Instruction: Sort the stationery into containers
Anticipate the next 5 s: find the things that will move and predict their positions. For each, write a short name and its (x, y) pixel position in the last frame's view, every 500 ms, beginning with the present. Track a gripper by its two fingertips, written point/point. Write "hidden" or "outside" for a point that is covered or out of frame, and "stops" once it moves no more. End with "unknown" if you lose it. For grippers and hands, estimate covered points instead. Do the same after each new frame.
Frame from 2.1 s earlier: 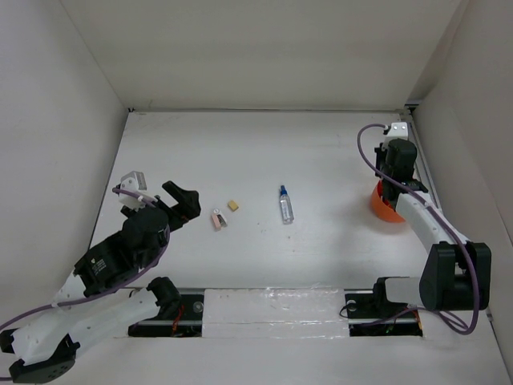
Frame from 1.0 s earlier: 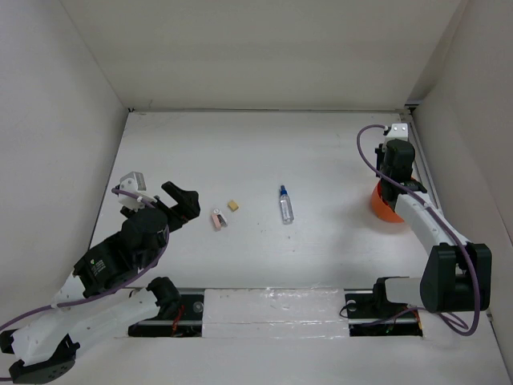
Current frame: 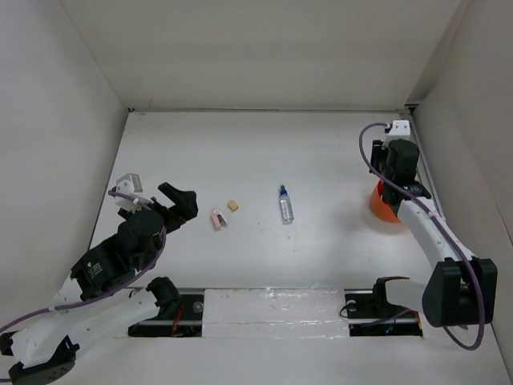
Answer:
clear spray bottle with blue cap: (286, 205) (286, 205) (286, 205) (286, 205) (286, 205) (286, 205) (286, 205) (279, 209) (293, 178) (306, 178) (309, 178)
robot's left gripper: (166, 205)/(194, 192) (167, 205)/(195, 192) (172, 205)/(202, 192) (186, 204)/(218, 194) (239, 187)/(269, 180) (269, 206)/(297, 202) (278, 211)/(299, 207) (281, 216)/(287, 215) (291, 185)/(297, 187) (302, 191)/(308, 195) (305, 189)/(311, 194)
robot's right gripper: (376, 157)/(390, 157) (373, 159)/(388, 160) (370, 154)/(385, 154) (341, 148)/(358, 144) (322, 153)/(354, 148) (357, 149)/(389, 152) (337, 166)/(366, 163) (344, 164)/(372, 162) (315, 170)/(335, 163) (300, 173)/(316, 165) (295, 177)/(300, 174)

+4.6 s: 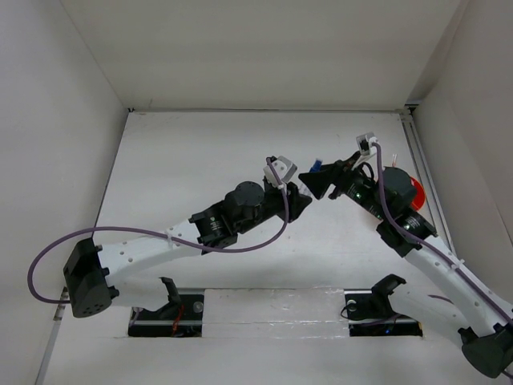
clear spray bottle with blue cap: (309, 180) (312, 174) (342, 153) (390, 127) (403, 120) (404, 124) (399, 138) (401, 148) (404, 156) (403, 159) (400, 166)
robot's left gripper: (304, 192)/(310, 196) (304, 189)/(311, 193) (282, 191)/(308, 206) (243, 205)/(272, 211) (232, 213)/(261, 216) stops
robot's right gripper: (299, 174)/(313, 167) (294, 177)/(300, 173) (329, 141)/(338, 139) (386, 113)/(396, 114) (400, 108)/(410, 109) (398, 116)/(407, 117) (393, 130)/(402, 131) (403, 136)/(413, 138) (401, 149)/(410, 152) (402, 152)/(412, 155) (400, 158)/(410, 161)

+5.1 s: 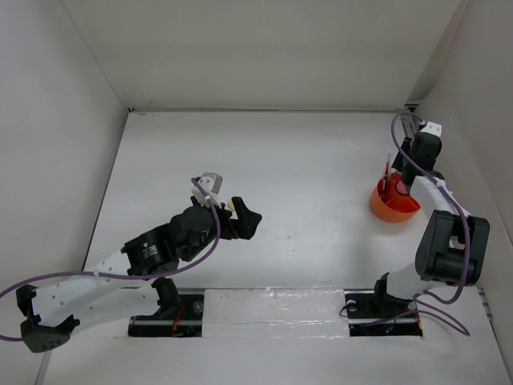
clear spray bottle with blue cap: (400, 167) hidden (393, 188) (393, 188) hidden hidden (393, 184) stops
robot's left gripper: (231, 211)/(260, 215) (231, 211)/(259, 215) (231, 211)/(259, 215) (230, 210)/(258, 213) (216, 211)/(246, 205) (227, 197)/(258, 190) (227, 202)/(255, 189) (212, 205)/(237, 188) (203, 223)/(226, 207) (203, 225)/(224, 211) (204, 222)/(222, 210)
robot's right gripper: (400, 159)/(410, 162) (400, 161)/(409, 165) (399, 161)/(415, 167) (397, 150)/(425, 160) (338, 125)/(371, 127) (297, 134)/(329, 126) (273, 142)/(304, 126) (269, 169)/(296, 152) (266, 180)/(292, 164) (264, 179)/(290, 163) (263, 182)/(289, 165)

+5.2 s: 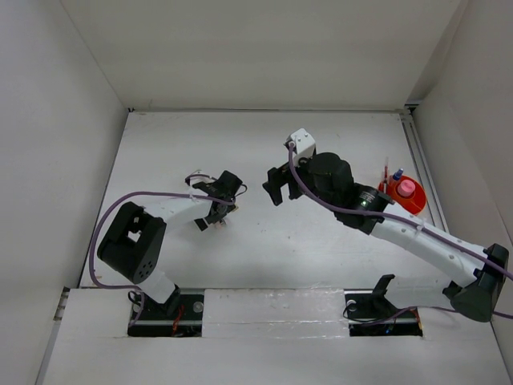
small pink and white stapler: (219, 219) (219, 213) (223, 195) (238, 174) (244, 168) (245, 168) (247, 168) (263, 167) hidden hidden hidden
robot's left gripper: (205, 222)/(222, 210) (212, 218)/(217, 215) (216, 189)/(221, 184) (235, 165)/(241, 162) (241, 164)/(247, 162) (242, 162)/(247, 160) (241, 164)/(248, 162) (219, 147)/(245, 137) (211, 171)/(239, 159) (203, 193)/(232, 188) (197, 192)/(227, 188)
robot's right gripper: (263, 183)/(288, 166) (267, 184)/(291, 166) (267, 207)/(283, 188) (243, 187)/(260, 176) (238, 178)/(250, 172) (235, 175)/(241, 172) (236, 176)/(242, 173) (244, 179)/(251, 175) (354, 163)/(363, 164) (430, 164)/(441, 169) (439, 146)/(450, 148)

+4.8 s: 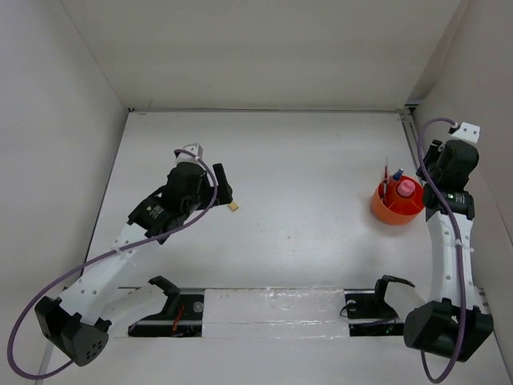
robot's left gripper: (200, 194)/(230, 189) (194, 191)/(224, 186) (190, 191)/(221, 185) stops
robot's right gripper: (429, 161)/(439, 165) (433, 153)/(443, 155) (427, 192)/(437, 194) (425, 192)/(434, 193) (424, 192)/(433, 193) (421, 192)/(431, 193) (418, 194)/(428, 195) stops

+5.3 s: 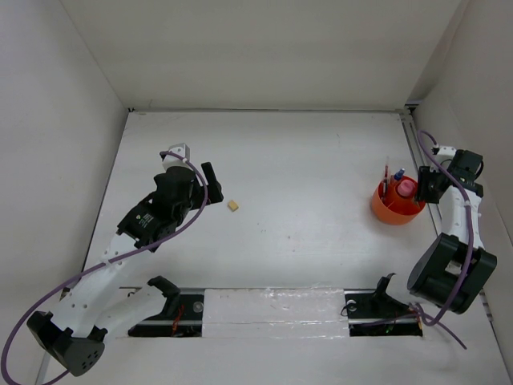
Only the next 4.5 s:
robot's left gripper: (188, 192)/(219, 185) (188, 191)/(219, 185) (185, 192)/(217, 185) (187, 196)/(218, 188) (164, 186)/(192, 170) (183, 195)/(208, 181) (213, 207)/(237, 197) (220, 206)/(242, 197) (225, 208)/(236, 203) (229, 205)/(231, 205)
robot's right gripper: (415, 195)/(428, 196) (426, 181)/(441, 183) (375, 99)/(397, 96) (295, 150)/(311, 142) (248, 188)/(258, 181) (250, 179)/(262, 171) (262, 185)/(274, 176) (265, 193)/(276, 184) (268, 196)/(278, 188) (267, 198)/(277, 189)

